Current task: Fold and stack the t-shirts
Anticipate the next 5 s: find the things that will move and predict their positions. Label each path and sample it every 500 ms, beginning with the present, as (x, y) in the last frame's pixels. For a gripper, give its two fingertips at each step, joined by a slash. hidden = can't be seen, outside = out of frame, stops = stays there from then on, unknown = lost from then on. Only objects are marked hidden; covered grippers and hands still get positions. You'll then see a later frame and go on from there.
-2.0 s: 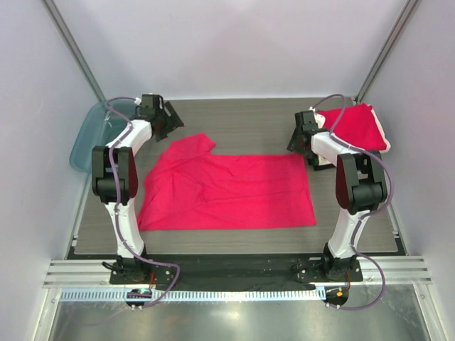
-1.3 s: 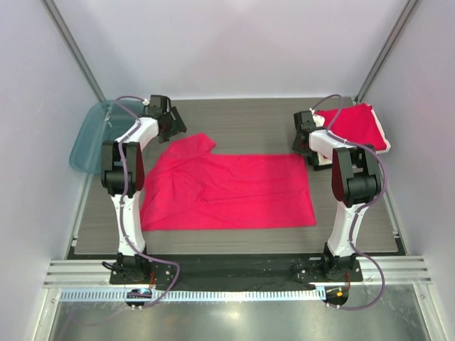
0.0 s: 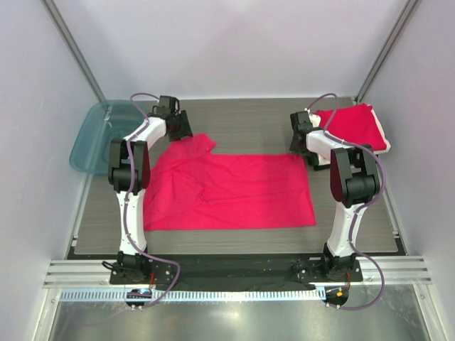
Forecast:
red t-shirt: (223, 188) (223, 188) (223, 188) (223, 187) (223, 186) (223, 181) (224, 179) (225, 184) (224, 187) stops
robot's left gripper: (183, 139)/(193, 135) (190, 139)/(193, 138) (191, 140)/(191, 140) (187, 131)/(187, 131) (187, 129)/(188, 129) (186, 116)/(187, 116) (185, 136)/(185, 136) (173, 154)/(174, 154) (164, 160)/(164, 160) (167, 166)/(167, 166) (164, 181)/(164, 181)
robot's right gripper: (298, 154)/(298, 154) (298, 154)/(298, 154) (296, 153)/(298, 153) (293, 152)/(303, 155) (297, 151)/(297, 152) (298, 142)/(298, 142) (298, 145)/(298, 145) (303, 159)/(303, 159) (306, 169)/(306, 169) (307, 172)/(307, 172) (308, 182)/(308, 182)

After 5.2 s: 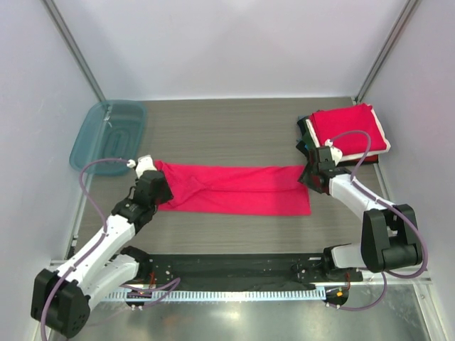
robot's left gripper: (158, 191)/(169, 188) (150, 188)/(170, 178) (155, 167)/(166, 160) (157, 167)/(162, 164) (154, 168)/(154, 168) stops
robot's right gripper: (302, 181)/(312, 186) (266, 168)/(276, 170) (207, 165)/(214, 166) (185, 180)/(192, 179) (187, 178)/(195, 177) (184, 180)/(192, 179) (185, 186)/(191, 185) (195, 189)/(195, 189) (197, 219)/(204, 215) (168, 174)/(179, 169) (168, 184)/(176, 183)

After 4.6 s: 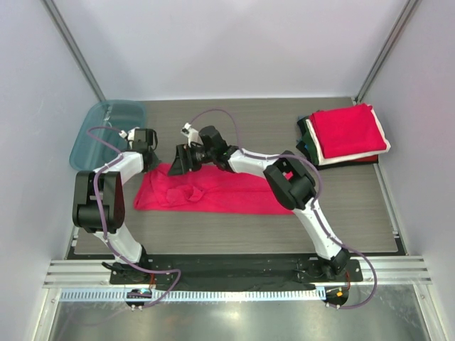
robot's left gripper: (152, 167)/(152, 167) (152, 168)/(152, 168) (151, 168)/(151, 168) (151, 168)/(151, 168) (151, 168)/(151, 168) (151, 168)/(151, 168) (149, 169)/(152, 167) (151, 161)/(165, 154) (164, 190)/(173, 183) (165, 194)/(172, 186) (172, 174)/(179, 167)
robot's right gripper: (168, 176)/(177, 173) (170, 188)/(177, 186) (181, 203)/(187, 200) (191, 220)/(197, 214) (173, 201)/(182, 197) (170, 228)/(179, 222) (174, 226)/(182, 219) (218, 192)/(224, 190) (270, 191)/(270, 191) (279, 203)/(279, 203) (266, 213)/(266, 213)

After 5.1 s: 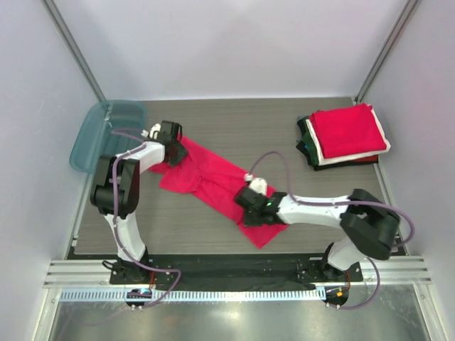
red t-shirt: (218, 186) (217, 179) (217, 177) (218, 175) (219, 172) (226, 161) stops
robot's left gripper: (179, 162)/(186, 156) (216, 126)/(225, 122) (202, 130)/(220, 123) (195, 166)/(213, 161) (189, 175)/(207, 170) (188, 188)/(206, 182) (185, 199)/(202, 193) (188, 209)/(199, 204) (188, 217)/(197, 213) (192, 220)/(197, 217) (197, 223)/(197, 223)
robot's right gripper: (247, 223)/(247, 223) (196, 216)/(201, 215) (245, 154)/(254, 156) (243, 140)/(250, 144) (244, 124)/(245, 125) (252, 100)/(258, 110) (251, 146)/(260, 151) (247, 203)/(257, 205) (243, 225)/(250, 227) stops

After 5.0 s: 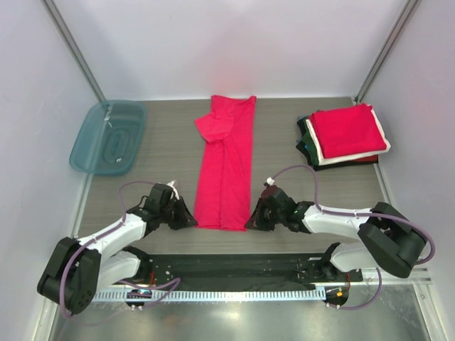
red t-shirt: (226, 161) (227, 163) (227, 146) (227, 140) (227, 139) (227, 139) (227, 139) (227, 139) (227, 139) (227, 139) (225, 133)
robot's left gripper: (196, 223)/(197, 223) (206, 223)/(206, 223) (206, 178)/(206, 178) (204, 150)/(204, 149) (199, 140)/(213, 127) (197, 174)/(211, 165) (201, 181)/(210, 175) (204, 181)/(211, 175) (204, 179)/(208, 175) (204, 177)/(204, 177) (208, 151)/(208, 151)
robot's right gripper: (246, 226)/(247, 226) (252, 220)/(252, 220) (252, 171)/(252, 171) (250, 146)/(250, 146) (246, 131)/(257, 137) (251, 171)/(261, 175) (249, 176)/(255, 180) (251, 178)/(252, 179) (251, 179)/(252, 179) (252, 177)/(252, 177) (250, 148)/(250, 148)

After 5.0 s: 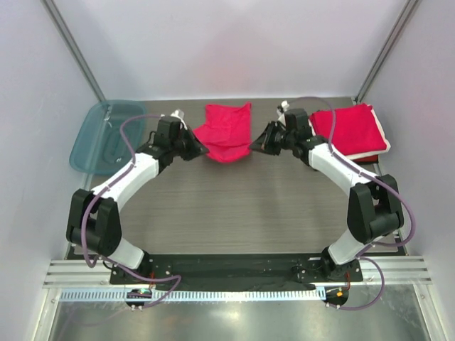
red t-shirt: (225, 133) (227, 146) (231, 163) (233, 162) (233, 159) (231, 156) (230, 156) (230, 156) (230, 156) (229, 155) (227, 152)
robot's left gripper: (208, 151)/(208, 151) (204, 170)/(204, 170) (208, 190)/(209, 190) (213, 169)/(213, 169) (212, 153)/(212, 153) (203, 141)/(214, 132) (196, 147)/(209, 137) (199, 149)/(211, 141) (203, 151)/(214, 144) (205, 146)/(211, 142) (210, 140)/(210, 140)
robot's right gripper: (250, 148)/(250, 148) (258, 159)/(259, 160) (267, 178)/(267, 178) (268, 160)/(269, 160) (263, 140)/(263, 140) (250, 119)/(263, 125) (254, 128)/(267, 131) (249, 136)/(260, 139) (243, 134)/(253, 136) (240, 134)/(243, 135) (239, 134)/(241, 134)

